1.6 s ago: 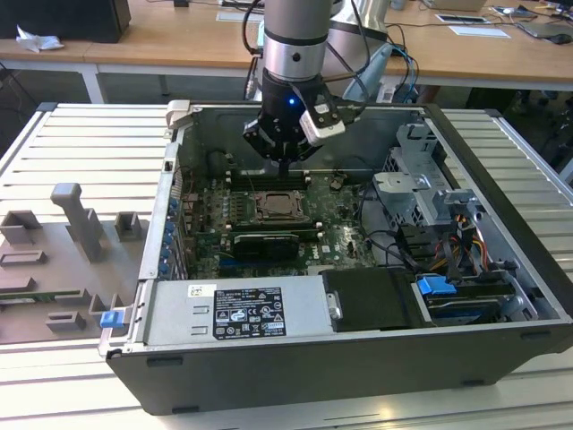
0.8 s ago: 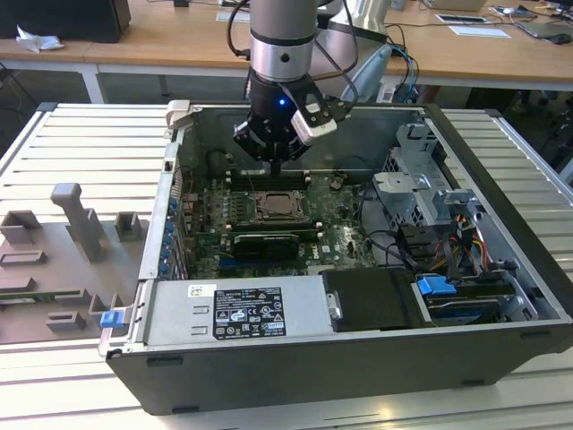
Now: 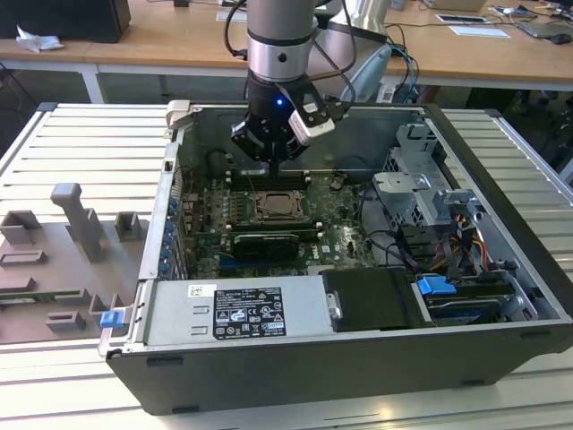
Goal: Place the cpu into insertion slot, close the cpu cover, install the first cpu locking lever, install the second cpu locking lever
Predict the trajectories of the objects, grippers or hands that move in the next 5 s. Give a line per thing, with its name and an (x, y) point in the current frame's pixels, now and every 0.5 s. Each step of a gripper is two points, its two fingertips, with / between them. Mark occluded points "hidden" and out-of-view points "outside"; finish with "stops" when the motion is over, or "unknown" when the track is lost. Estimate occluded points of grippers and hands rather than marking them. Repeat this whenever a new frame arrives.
gripper: (273, 181)/(272, 181) (267, 181)/(267, 181) (257, 181)/(256, 181) (245, 182)/(245, 182) (239, 180)/(239, 180) (238, 177)/(237, 177) (238, 176)/(237, 176) (238, 175)/(237, 175) (238, 173)/(237, 173) (242, 172)/(241, 172) (248, 173)/(248, 173)

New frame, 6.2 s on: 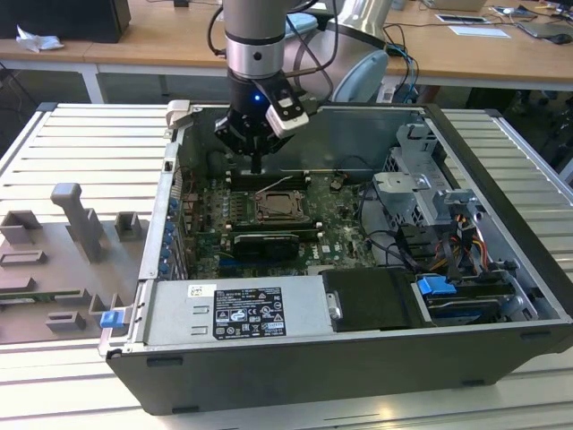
gripper: (257, 174)/(256, 174) (260, 174)/(260, 174) (261, 173)/(261, 173) (266, 177)/(266, 177) (268, 179)/(267, 179) (268, 179)/(267, 179) (268, 180)/(268, 180) (274, 181)/(273, 181) (275, 183)/(274, 183) (280, 183)/(279, 183) (283, 184)/(282, 184)

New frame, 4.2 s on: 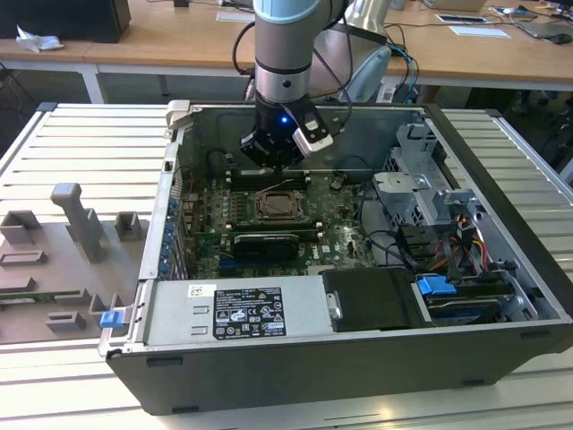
gripper: (277, 183)/(277, 183) (281, 183)/(281, 184) (284, 184)/(284, 184) (285, 186)/(285, 186) stops

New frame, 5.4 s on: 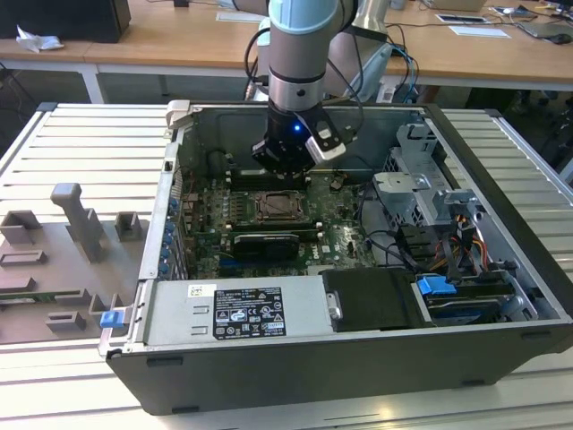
gripper: (287, 189)/(287, 189) (288, 190)/(287, 190) (288, 187)/(288, 187) (288, 183)/(288, 183) (289, 186)/(289, 186) (289, 185)/(289, 185) (290, 189)/(290, 189) (291, 193)/(290, 193) (291, 194)/(291, 194) (292, 201)/(292, 201) (292, 204)/(292, 204)

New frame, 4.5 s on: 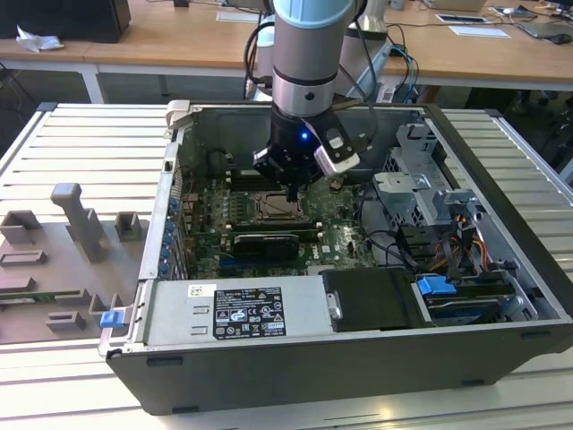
gripper: (292, 201)/(292, 201) (292, 204)/(292, 204) (293, 206)/(292, 207) (293, 207)/(292, 207) (292, 209)/(291, 209) (290, 210)/(289, 210) (287, 211)/(286, 211) (284, 212)/(283, 212) (282, 212)/(281, 212) (276, 213)/(275, 213) (273, 218)/(273, 218)

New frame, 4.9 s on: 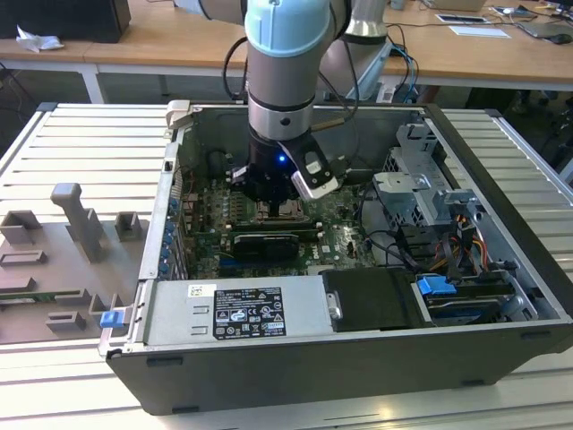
gripper: (274, 217)/(274, 217) (267, 219)/(267, 219) (263, 219)/(263, 219) (258, 220)/(258, 220) (258, 222)/(258, 222) (258, 223)/(258, 223) (257, 222)/(257, 222) (256, 223)/(256, 223) (256, 220)/(256, 220) stops

